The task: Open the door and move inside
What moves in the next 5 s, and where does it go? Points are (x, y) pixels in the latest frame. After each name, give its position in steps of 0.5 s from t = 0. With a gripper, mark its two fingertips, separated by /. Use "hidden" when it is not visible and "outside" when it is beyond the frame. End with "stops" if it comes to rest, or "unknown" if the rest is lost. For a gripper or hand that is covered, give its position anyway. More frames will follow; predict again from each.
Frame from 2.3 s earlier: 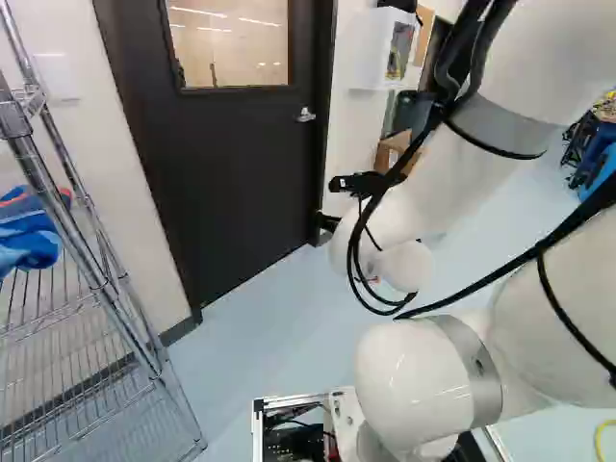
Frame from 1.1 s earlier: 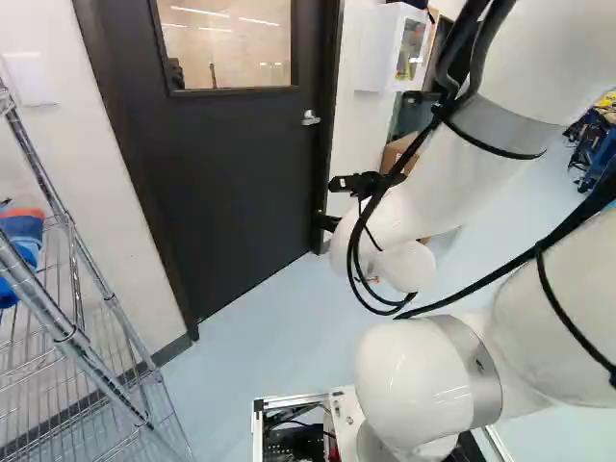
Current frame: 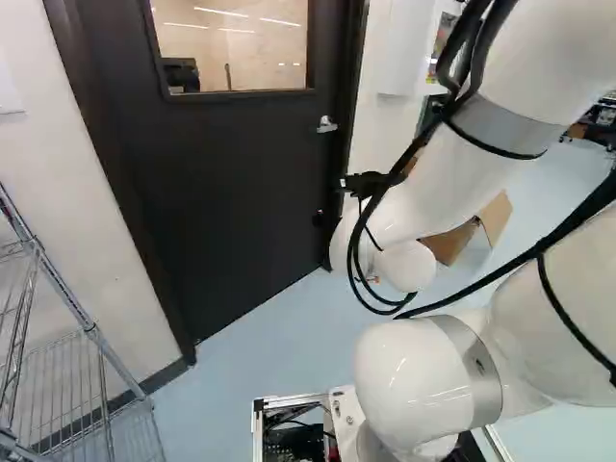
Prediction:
dark door with window: (229, 153) (239, 157) (244, 162) (242, 167) stops
robot's right gripper: (319, 211)/(361, 209) (319, 211)/(361, 209) (319, 211)/(361, 209) (319, 211)/(361, 209) (319, 207)/(361, 205) (322, 191)/(363, 190) (329, 175)/(371, 176) (338, 159)/(379, 161) (338, 145)/(378, 145) (328, 136)/(367, 131) (325, 133)/(362, 123)

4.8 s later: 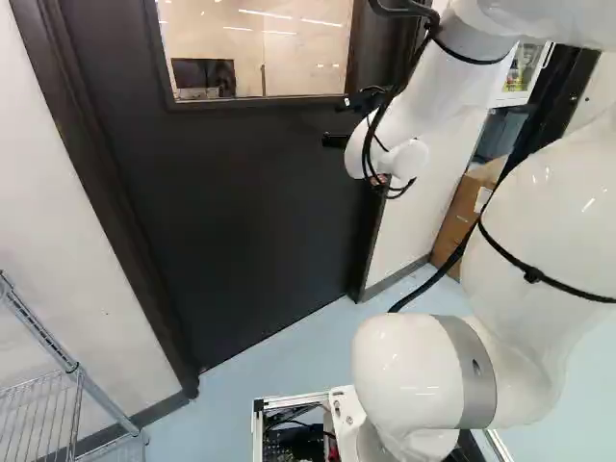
robot's right gripper: (325, 133)/(362, 124) (326, 132)/(362, 123) (326, 132)/(362, 123) (324, 140)/(359, 131) (323, 149)/(357, 141) (322, 159)/(355, 151) (322, 168)/(354, 160) (321, 172)/(353, 164) (325, 176)/(359, 168) (332, 172)/(368, 164) (333, 162)/(370, 154)

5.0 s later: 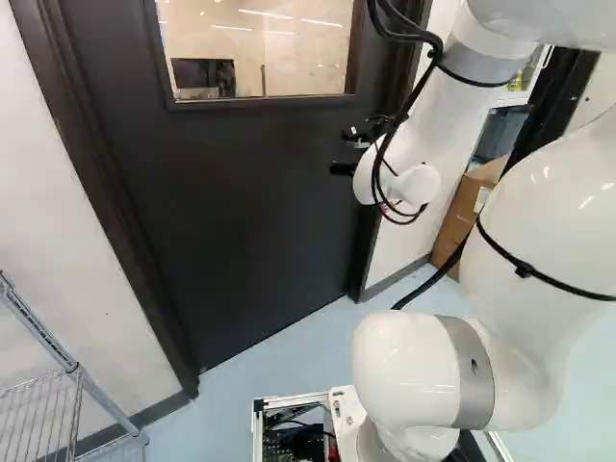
robot's right gripper: (333, 162)/(370, 154) (334, 152)/(372, 143) (334, 146)/(371, 137) (332, 142)/(366, 134) (330, 150)/(363, 142) (329, 160)/(361, 152) (328, 168)/(360, 161) (328, 169)/(360, 162) (336, 165)/(369, 162) (334, 160)/(367, 160) (323, 157)/(354, 156)

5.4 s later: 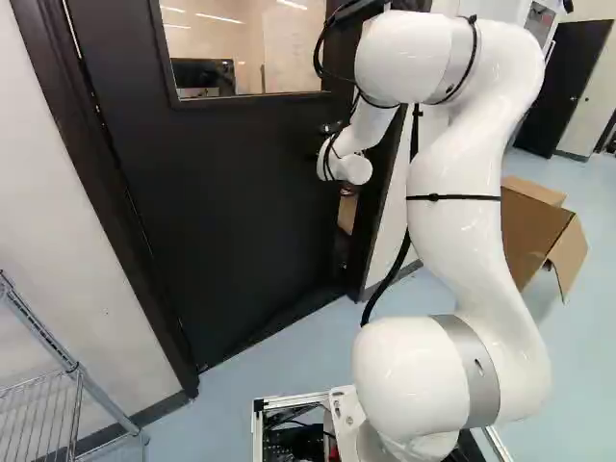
dark door with window: (232, 163) (225, 161) (222, 160) (222, 160) (222, 160) (221, 159) (218, 158) (209, 156) (202, 155) (194, 154) (187, 153)
robot's right gripper: (315, 154)/(345, 153) (304, 152)/(333, 150) (302, 152)/(330, 150) (299, 155)/(329, 153) (286, 162)/(317, 156) (267, 166)/(296, 155) (252, 167)/(280, 154) (239, 167)/(267, 153) (226, 166)/(254, 152) (214, 166)/(242, 151) (214, 166)/(242, 151)

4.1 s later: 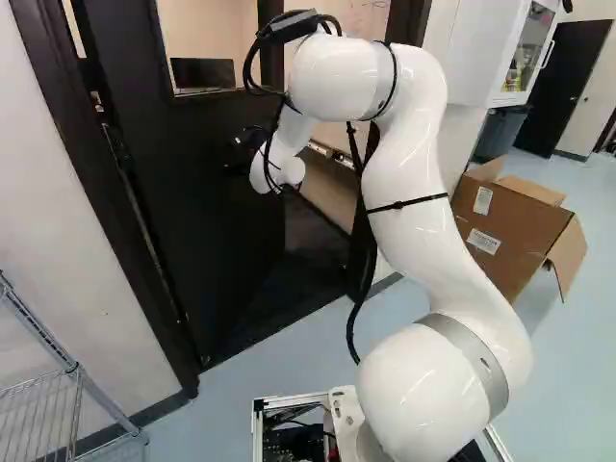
dark door with window: (200, 155) (192, 154) (186, 152) stops
robot's right gripper: (224, 166)/(251, 152) (213, 166)/(241, 151) (216, 166)/(243, 152) (227, 168)/(256, 154) (241, 167)/(272, 157) (256, 168)/(289, 161) (270, 170)/(304, 165) (281, 174)/(317, 169) (294, 178)/(331, 173) (309, 181)/(347, 178) (316, 183)/(355, 180)

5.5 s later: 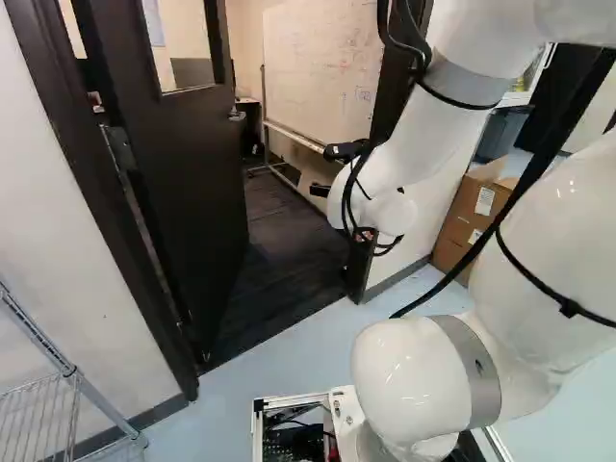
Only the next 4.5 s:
dark door with window: (182, 152) (185, 154) (201, 154) (225, 153) (252, 153) (274, 154) (279, 158) (278, 162) stops

